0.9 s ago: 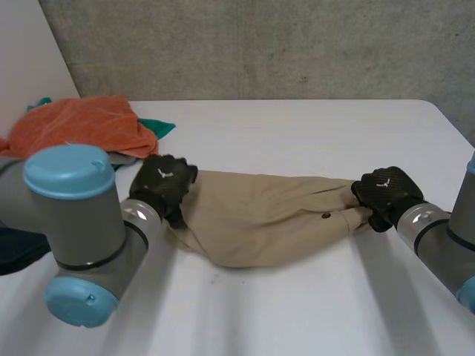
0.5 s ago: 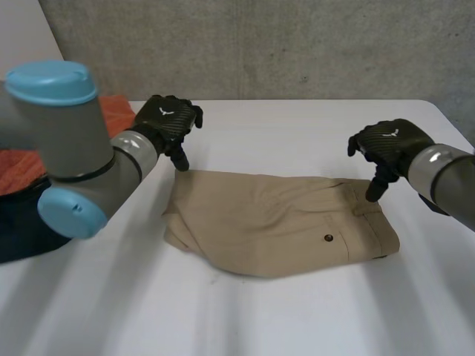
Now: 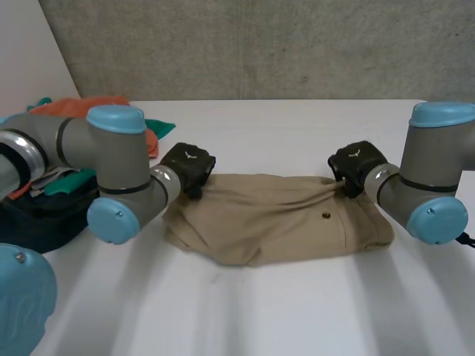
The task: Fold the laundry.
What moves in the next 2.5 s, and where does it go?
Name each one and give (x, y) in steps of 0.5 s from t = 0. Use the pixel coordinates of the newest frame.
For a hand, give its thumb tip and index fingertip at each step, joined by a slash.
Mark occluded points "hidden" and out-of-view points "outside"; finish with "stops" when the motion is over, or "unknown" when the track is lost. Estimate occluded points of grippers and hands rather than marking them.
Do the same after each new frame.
tan shorts: (275, 217) (273, 205) (267, 203) (261, 202) (285, 208) (272, 211)
left black-gloved robot hand: (198, 195)/(203, 185) (194, 170)/(209, 119) (172, 196)/(184, 161) (151, 222)/(159, 204) (138, 243)/(151, 188) (135, 226)/(148, 158)
right black-gloved robot hand: (350, 194)/(338, 181) (344, 179)/(332, 125) (352, 210)/(340, 156) (360, 241)/(347, 188) (410, 224)/(400, 197) (285, 220)/(255, 196)

